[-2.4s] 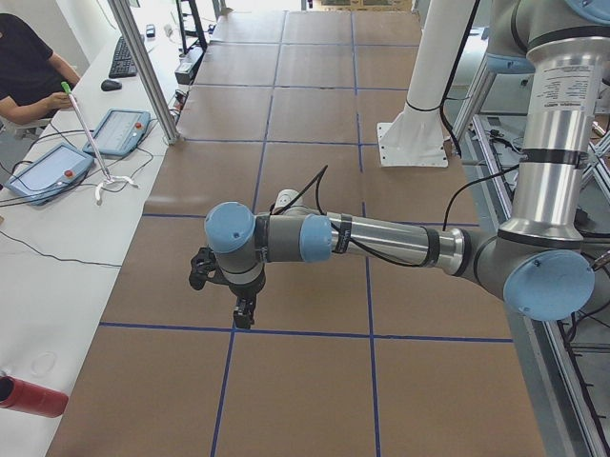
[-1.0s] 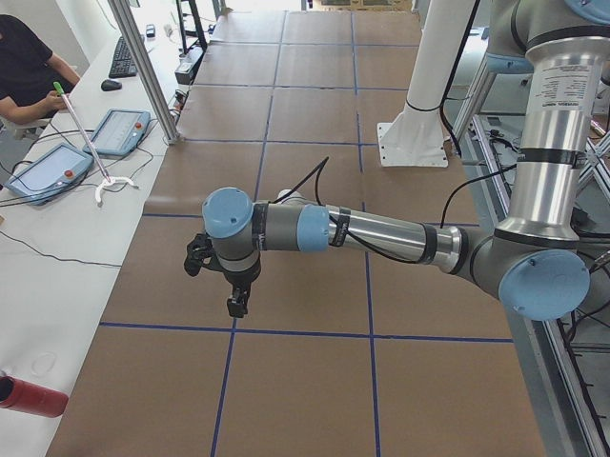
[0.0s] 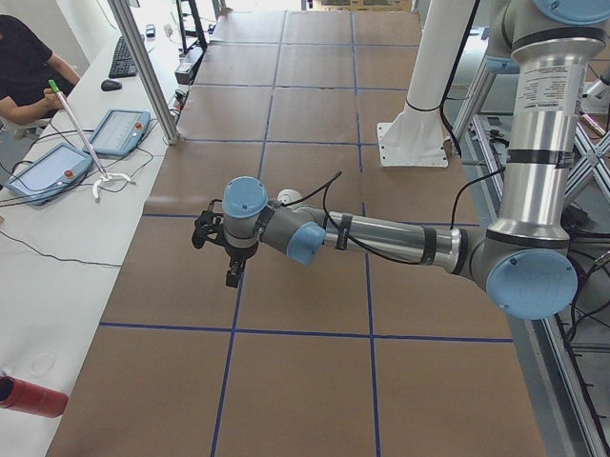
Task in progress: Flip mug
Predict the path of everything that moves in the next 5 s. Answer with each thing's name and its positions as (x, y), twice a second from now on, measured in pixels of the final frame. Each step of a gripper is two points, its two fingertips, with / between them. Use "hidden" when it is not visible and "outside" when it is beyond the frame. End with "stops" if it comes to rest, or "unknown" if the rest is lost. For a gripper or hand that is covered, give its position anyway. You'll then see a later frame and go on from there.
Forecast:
robot's left gripper: (235, 282)/(244, 252) (257, 276)/(260, 247) (274, 258)/(270, 230) (275, 240)/(271, 213) (275, 221)/(274, 195) (283, 218)/(280, 193) (280, 211)/(276, 187) (279, 208)/(276, 189) (280, 208)/(277, 193) (286, 208)/(284, 193) (288, 206)/(286, 194)

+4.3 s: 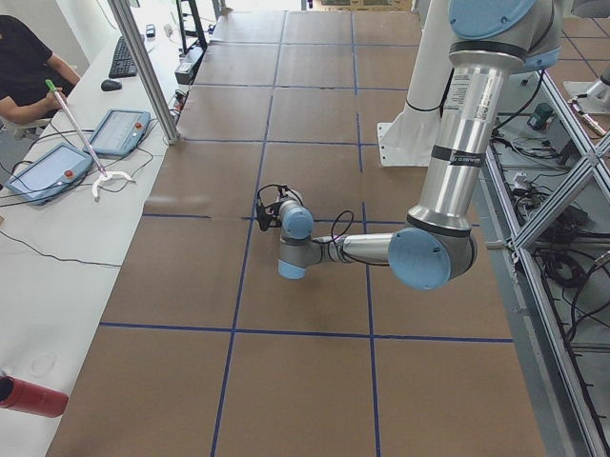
white mug with black handle: (288, 204) (288, 202) (289, 201) (287, 188) (285, 169) (281, 152) (277, 137) (278, 128) (285, 130) (292, 131) (298, 132)
white reacher tool with green handle: (82, 134) (82, 133) (83, 132) (85, 130) (87, 128) (89, 126) (90, 124) (93, 122) (97, 120) (99, 119) (102, 118)
robot's left gripper: (284, 209)/(281, 193) (288, 208)/(285, 193) (288, 203)/(286, 194) (289, 184)/(289, 182) (286, 171)/(286, 170) (275, 145)/(274, 143) (268, 128)/(267, 126) (273, 120)/(272, 119) (279, 121)/(278, 120) (286, 123)/(285, 122) (291, 124)/(290, 123)

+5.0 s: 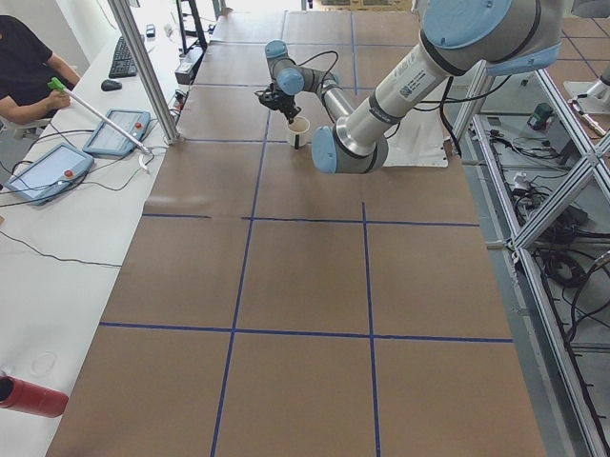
robot's left gripper: (291, 124)/(290, 123) (293, 125)/(292, 124) (296, 123)/(285, 115) (283, 115)/(271, 99) (256, 136)/(256, 116) (226, 178)/(238, 160) (210, 258)/(230, 234) (236, 322)/(254, 291) (240, 327)/(257, 294) (256, 322)/(268, 288) (263, 316)/(272, 281)

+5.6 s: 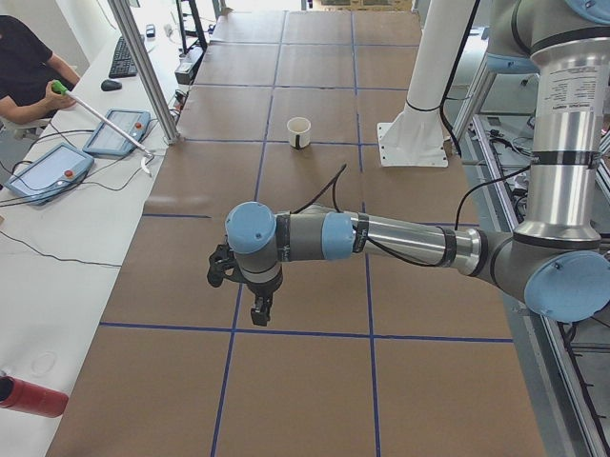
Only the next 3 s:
robot's left gripper: (266, 318)/(274, 283) (263, 317)/(272, 282) (262, 317)/(272, 282) (268, 326)/(275, 291) (270, 332)/(276, 297) (271, 336)/(277, 300) (275, 339)/(281, 303)

